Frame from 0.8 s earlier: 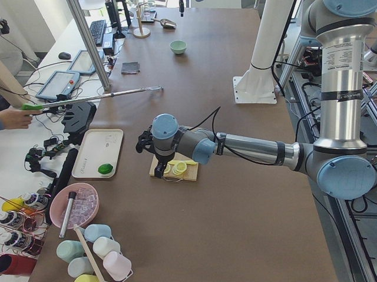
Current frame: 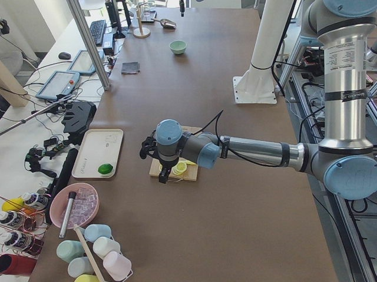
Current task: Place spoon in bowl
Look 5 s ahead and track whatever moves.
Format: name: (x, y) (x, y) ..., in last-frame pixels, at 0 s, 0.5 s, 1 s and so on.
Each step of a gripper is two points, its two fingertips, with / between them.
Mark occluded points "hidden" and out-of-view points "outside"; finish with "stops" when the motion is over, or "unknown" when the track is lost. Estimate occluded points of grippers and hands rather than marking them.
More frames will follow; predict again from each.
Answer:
white spoon: hidden hidden hidden hidden (180, 139) (180, 139) (180, 139) (180, 139) (180, 139) (182, 118) (183, 94)
green bowl: (178, 47) (178, 47) (178, 47) (178, 47) (178, 47) (178, 47) (179, 52) (180, 61) (182, 70) (186, 77) (191, 83)
reacher stick with green handle: (34, 116) (36, 119) (37, 122) stops
left gripper: (162, 183)/(164, 181) (163, 178)/(165, 175) (163, 172)/(165, 169) (165, 157)/(166, 154) (167, 145)/(167, 142) (167, 143)/(168, 141) (169, 143)/(170, 140) (171, 143)/(172, 140) (173, 143)/(173, 140) (176, 121)/(176, 118) (179, 96)/(179, 94)
right gripper: (182, 16)/(183, 16) (182, 20)/(183, 19) (181, 23)/(182, 23) (179, 31)/(180, 30) (178, 39)/(178, 38) (178, 43)/(178, 41) (179, 50)/(180, 48) (181, 58)/(182, 56) (183, 66)/(184, 65) (188, 73)/(188, 71) (192, 79)/(192, 77)

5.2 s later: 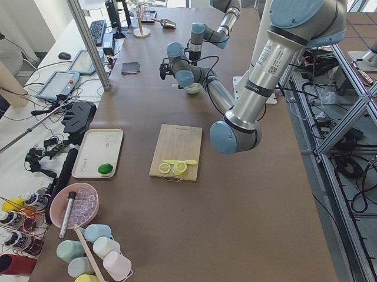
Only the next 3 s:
left gripper: (180, 89)/(180, 86) (179, 91)/(179, 89) (177, 94)/(178, 92) (171, 116)/(172, 114) (159, 153)/(163, 151) (150, 186)/(155, 184) (154, 193)/(158, 191)
right gripper: (194, 81)/(194, 79) (188, 67)/(189, 65) (183, 52)/(184, 51) (180, 39)/(181, 38) (180, 26)/(181, 25) (180, 14)/(181, 13) (181, 12)/(182, 11)

